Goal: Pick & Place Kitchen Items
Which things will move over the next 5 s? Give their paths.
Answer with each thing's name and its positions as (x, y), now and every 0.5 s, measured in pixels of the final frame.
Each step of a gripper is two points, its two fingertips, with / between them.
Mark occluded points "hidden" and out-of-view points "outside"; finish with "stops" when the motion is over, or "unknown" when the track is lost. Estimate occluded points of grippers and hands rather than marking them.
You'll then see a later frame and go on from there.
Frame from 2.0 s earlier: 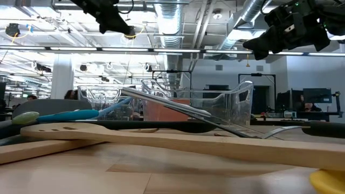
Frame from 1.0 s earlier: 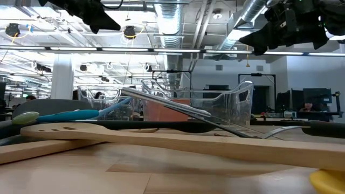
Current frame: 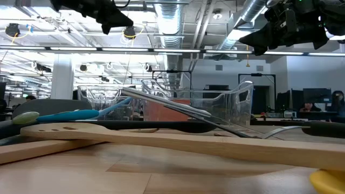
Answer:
robot's left gripper: (133, 24)/(133, 23) outside outside outside outside outside outside outside outside outside outside
robot's right gripper: (239, 40)/(239, 40) (239, 39)/(239, 39) (238, 35)/(238, 35) (239, 26)/(239, 26) (239, 23)/(239, 23) (239, 27)/(239, 27) (248, 9)/(248, 9) (252, 13)/(252, 13) (238, 11)/(238, 11) (228, 22)/(228, 22) (233, 27)/(233, 27)

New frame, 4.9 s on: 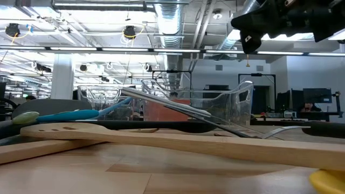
knife with pale green handle: (18, 119) (18, 119) (18, 119) (18, 119) (18, 119) (17, 119) (15, 121) (24, 122) (29, 121) stops
slotted wooden spoon: (182, 143) (182, 143) (182, 143) (182, 143) (182, 143) (182, 143) (182, 143) (182, 130) (181, 115) (179, 114) (174, 116)
robot's left gripper: outside (93, 29)/(93, 29) (65, 69)/(58, 68) (53, 81)/(29, 79) (50, 86)/(16, 83) (39, 107)/outside (39, 126)/(2, 128) (32, 126)/(18, 127) (26, 125)/(25, 125) (15, 127)/(13, 127) (9, 128)/(7, 128)

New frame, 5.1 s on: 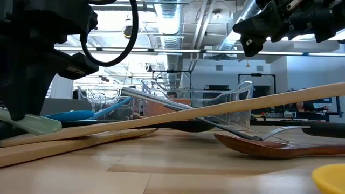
knife with pale green handle: (27, 122) (26, 111) (32, 112) (31, 101) (44, 50) (76, 17) (110, 18) (122, 28) (120, 30) (120, 31) (125, 33)
slotted wooden spoon: (174, 116) (176, 129) (177, 116) (175, 123) (172, 145) stops
robot's left gripper: (8, 129)/(5, 129) (17, 133)/outside (14, 144)/(7, 144) (10, 128)/(8, 128) (63, 55)/(62, 54) outside outside (146, 0)/outside (135, 6)/(135, 6) (136, 1)/(136, 1) (144, 7)/(144, 7)
robot's right gripper: (233, 28)/(233, 28) (233, 29)/(233, 29) (233, 29)/(233, 29) (233, 29)/(233, 29) (233, 28)/(233, 28) (233, 29)/(233, 29) (231, 18)/(231, 18) (219, 25)/(219, 25) (178, 33)/(178, 33) (169, 37)/(169, 37) (168, 30)/(168, 30)

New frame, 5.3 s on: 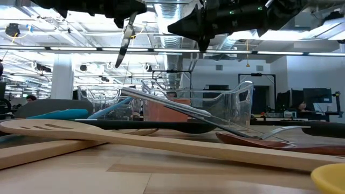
knife with pale green handle: (127, 34) (128, 34) (128, 34) (129, 32) (130, 30) (131, 29) (131, 30) (133, 31) (136, 32) (140, 33) (142, 34)
robot's left gripper: (145, 7)/(145, 7) (145, 7)/(145, 6) (145, 6)/(145, 6) (145, 4)/(145, 3) (146, 0)/outside outside outside (156, 3)/(156, 2) stops
robot's right gripper: (168, 29)/(168, 29) (168, 30)/(168, 30) (167, 26)/(167, 26) (165, 15)/(166, 17) (162, 6)/(165, 17) (145, 23)/(150, 30) (130, 18)/(134, 27) (130, 19)/(133, 24) (130, 24)/(131, 26) (131, 28)/(131, 29) (132, 28)/(132, 28)

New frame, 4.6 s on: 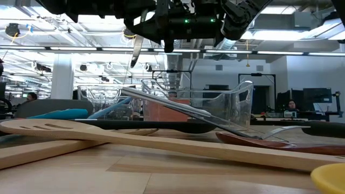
knife with pale green handle: (140, 33) (143, 34) (145, 36) (144, 37) (144, 36) (145, 34) (146, 33) (146, 33) (150, 29) (160, 39) (165, 64)
robot's left gripper: (156, 5)/(155, 5) (155, 4)/(155, 4) (155, 5)/(155, 5) (155, 6)/(155, 6) (155, 5)/(155, 5) (155, 2)/(155, 2) (155, 3)/(155, 2) (156, 6)/outside outside outside outside
robot's right gripper: (131, 29)/(131, 29) (133, 27)/(133, 27) (134, 30)/(136, 33) (140, 26)/(143, 33) (141, 24)/(143, 29) (141, 24)/(143, 28) (142, 26)/(142, 27) (142, 26)/(142, 27) (148, 22)/(148, 22) (158, 43)/(158, 43) (163, 80)/(163, 80)

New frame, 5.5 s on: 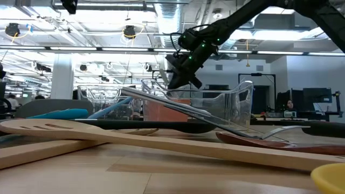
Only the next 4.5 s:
knife with pale green handle: (169, 88) (169, 90) (172, 102) hidden hidden hidden hidden hidden hidden hidden
robot's left gripper: outside outside outside outside outside (97, 2)/outside (96, 21)/(95, 20) (100, 28)/(100, 28) (102, 26)/(102, 26) (103, 25)/(103, 25)
robot's right gripper: (168, 89)/(168, 89) (169, 93)/(169, 93) (168, 105)/(168, 105) (165, 95)/(167, 96) (167, 85)/(169, 87) (168, 54)/(168, 54) (179, 34)/(179, 34) (198, 22)/(198, 22) (214, 27)/(214, 27) (225, 23)/(225, 23)

